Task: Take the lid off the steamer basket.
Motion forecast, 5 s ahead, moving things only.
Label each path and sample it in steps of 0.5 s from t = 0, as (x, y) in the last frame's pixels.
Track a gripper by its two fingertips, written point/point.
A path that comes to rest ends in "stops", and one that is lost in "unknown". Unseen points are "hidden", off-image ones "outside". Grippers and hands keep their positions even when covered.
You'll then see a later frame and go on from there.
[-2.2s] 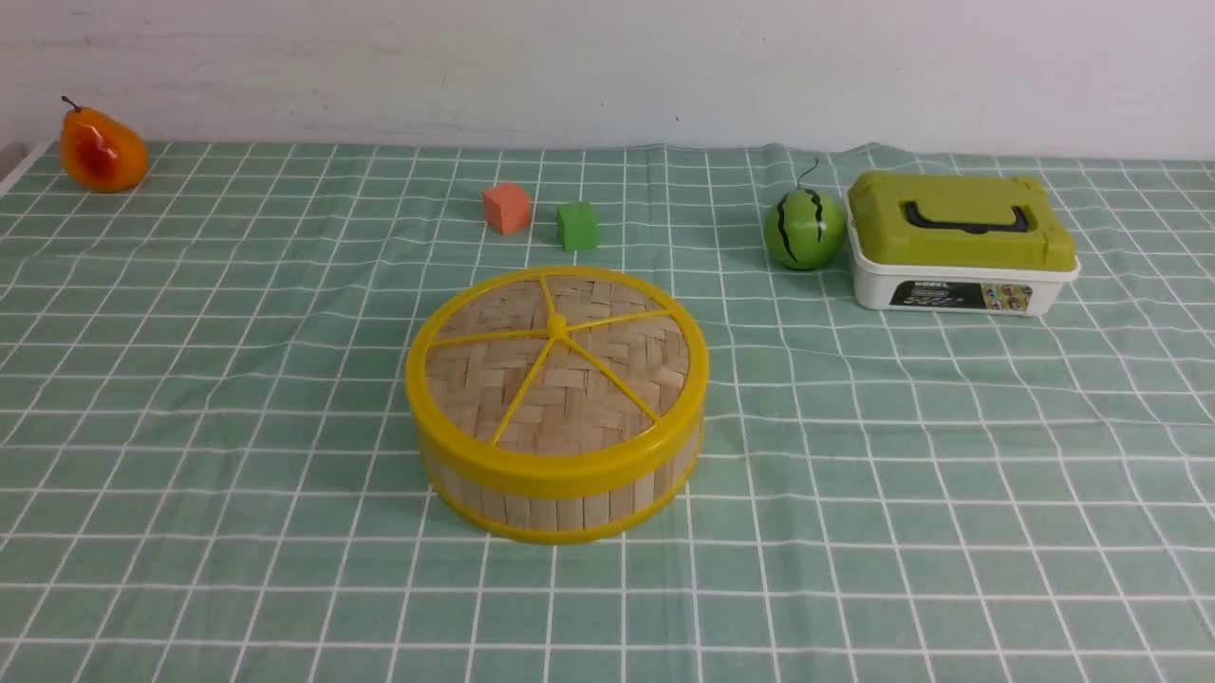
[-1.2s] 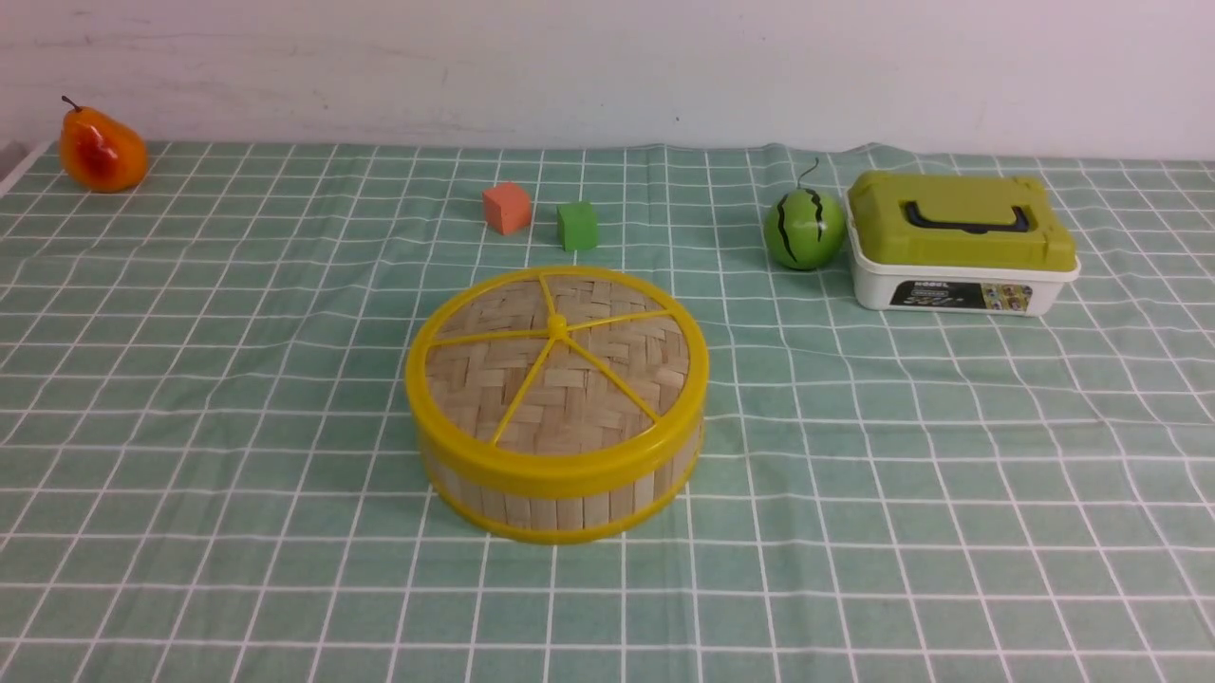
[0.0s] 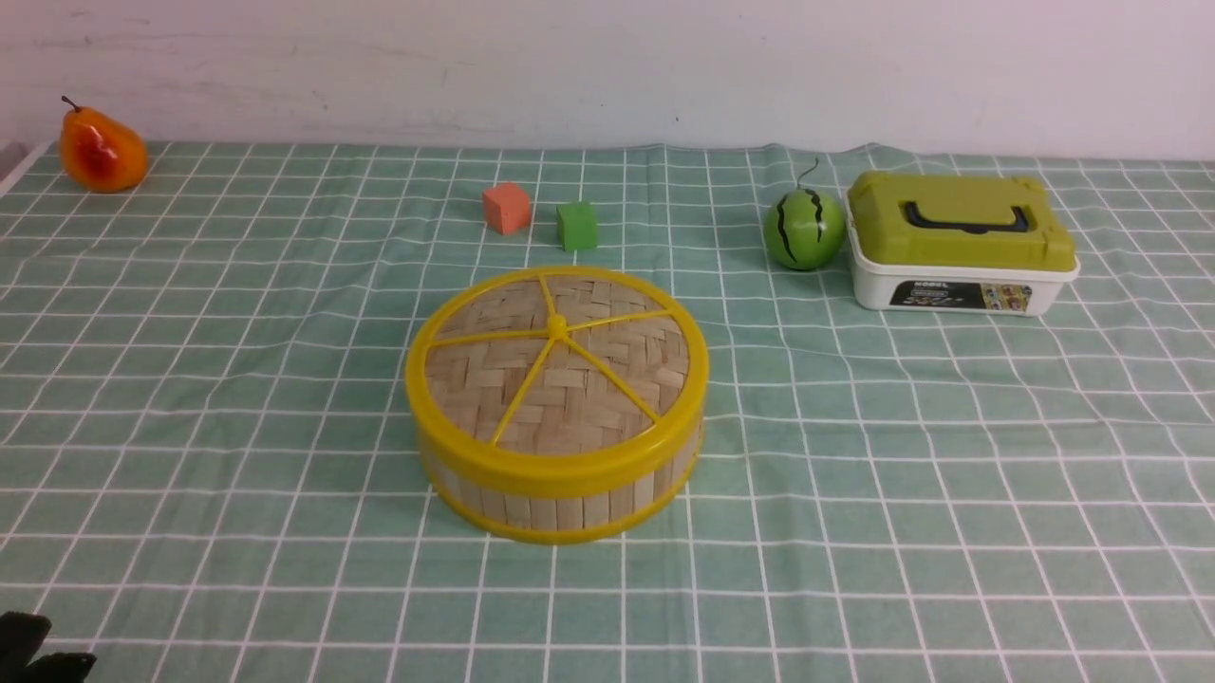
yellow-rimmed woven steamer lid: (556, 378) (556, 378) (556, 378) (556, 378) (556, 378) (556, 378) (556, 378) (556, 378) (556, 378) (549, 341) (445, 244)
robot's left gripper: (57, 670)/(27, 632) outside (187, 531)/(187, 531) (416, 414)/(416, 414) (512, 324)/(517, 323) (530, 322)/(587, 321) (529, 321)/(586, 324) (530, 329)/(586, 332) (536, 327)/(578, 331) (544, 322)/(561, 323) (456, 140)/(477, 142)

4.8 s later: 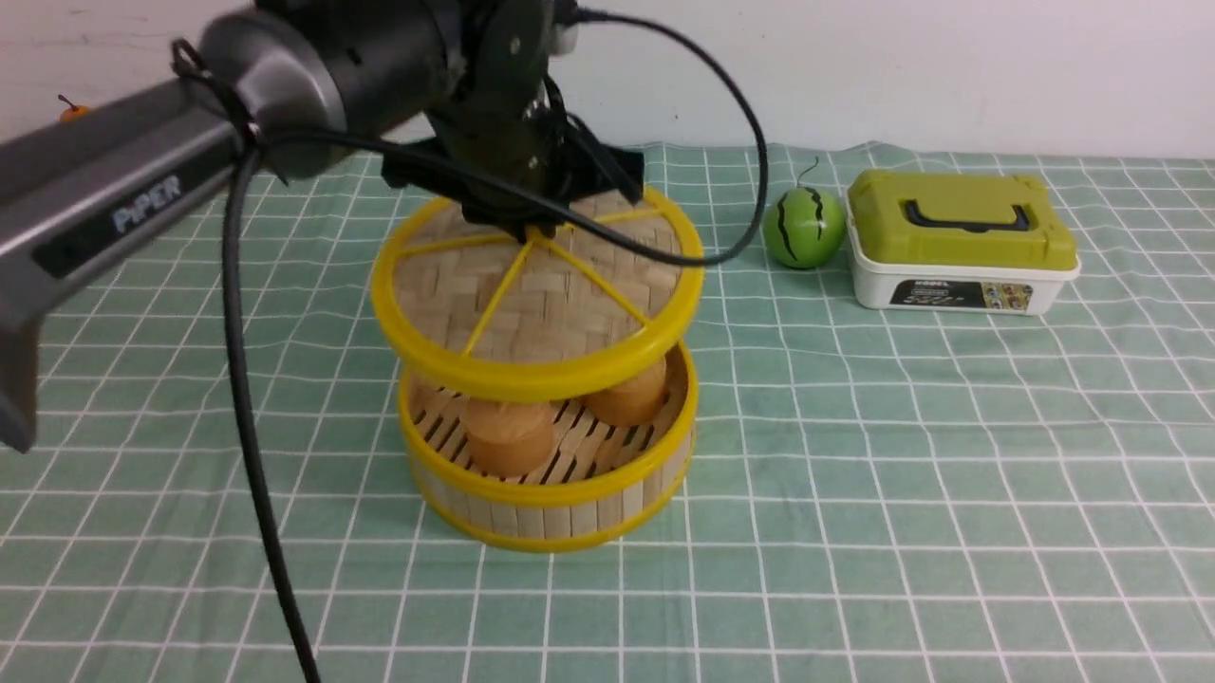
yellow-rimmed woven steamer lid: (537, 286) (308, 180) (187, 455) (233, 514) (249, 543) stops
robot's left gripper: (527, 220)/(545, 221) (302, 88)/(327, 92) (165, 431)/(188, 431) (233, 443)/(255, 444) (191, 441)/(246, 447) (112, 415)/(112, 415) (147, 608)/(147, 608) (141, 582)/(141, 582) (144, 608)/(144, 608) outside outside

